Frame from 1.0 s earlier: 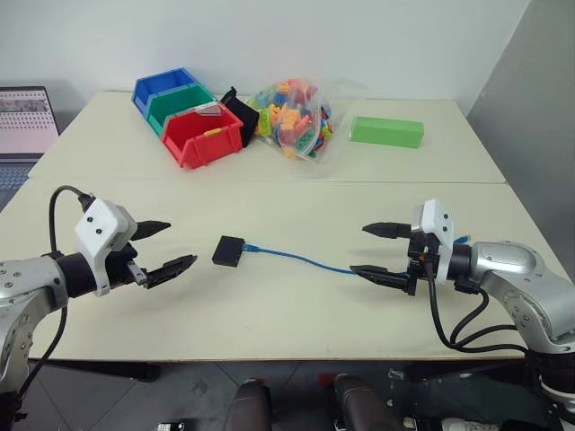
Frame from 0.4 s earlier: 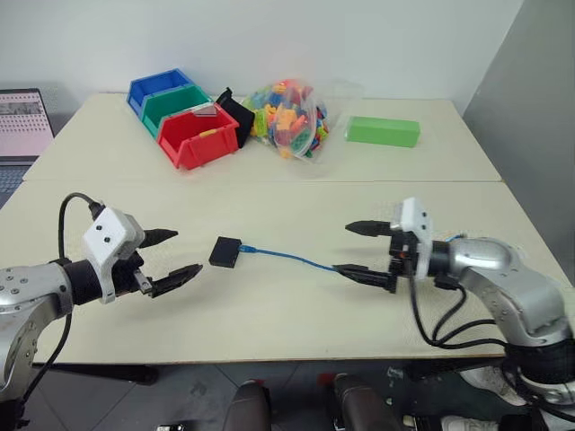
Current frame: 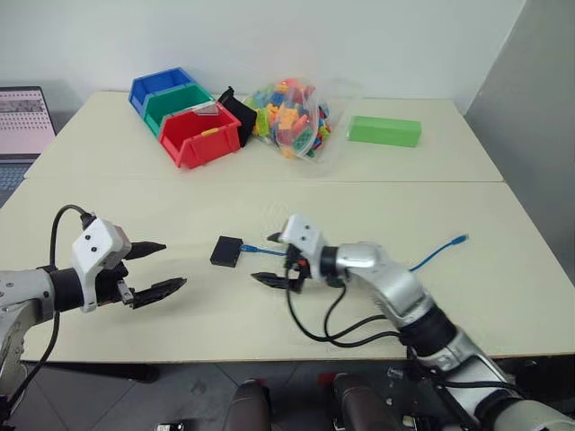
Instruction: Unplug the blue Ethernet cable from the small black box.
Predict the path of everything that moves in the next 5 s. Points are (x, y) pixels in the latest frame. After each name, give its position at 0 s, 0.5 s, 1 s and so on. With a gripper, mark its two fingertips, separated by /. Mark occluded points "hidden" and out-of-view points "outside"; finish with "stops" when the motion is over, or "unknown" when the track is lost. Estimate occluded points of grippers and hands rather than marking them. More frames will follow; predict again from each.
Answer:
small black box: (226, 251) (226, 251) (227, 251) (243, 242) (254, 236) (258, 238) (262, 240) (267, 240) (264, 240) (263, 244) (260, 244)
blue Ethernet cable: (357, 273) (357, 273) (358, 273) (367, 266) (375, 257) (380, 258) (385, 259) stops
left gripper: (167, 246)/(188, 279) (171, 250)/(190, 285) (172, 248)/(190, 282) (200, 239)/(217, 265) (240, 231)/(253, 248) (244, 236)/(258, 252) (248, 241)/(263, 257) (256, 242)/(271, 256) (246, 244)/(260, 262) (257, 233)/(274, 246) (262, 234)/(270, 241)
right gripper: (266, 238)/(250, 275) (249, 236)/(237, 265) (249, 243)/(245, 251) (260, 229)/(259, 237) (268, 214)/(269, 224) (272, 216)/(274, 227) (277, 219)/(278, 229) (279, 218)/(281, 229) (277, 219)/(280, 230) (275, 222)/(278, 233) (274, 223)/(277, 233)

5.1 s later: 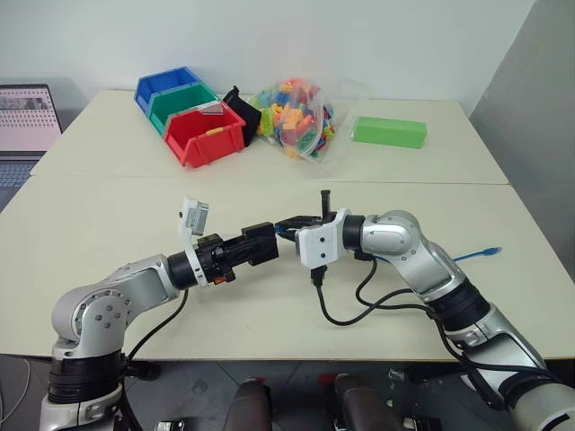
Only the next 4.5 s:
small black box: (260, 243) (263, 247) (268, 251) (271, 253) (271, 254) (268, 255) (251, 253) (241, 232) (221, 219) (202, 207)
blue Ethernet cable: (385, 260) (389, 263) (393, 268) (395, 271) (396, 273) (395, 278) (399, 287) (404, 283) (409, 278) (413, 273)
left gripper: (262, 235)/(269, 241) (267, 241)/(271, 246) (273, 248)/(276, 253) (277, 252)/(279, 258) (277, 252)/(279, 258) (274, 253)/(276, 259) (257, 251)/(259, 257) (246, 227)/(250, 233) (224, 215)/(231, 219) (201, 203)/(213, 204)
right gripper: (274, 223)/(277, 233) (280, 227)/(281, 243) (288, 233)/(285, 254) (293, 238)/(289, 259) (293, 240)/(290, 252) (297, 246)/(296, 253) (329, 240)/(328, 246) (371, 191)/(367, 196) (341, 196)/(333, 210) (311, 201)/(299, 224)

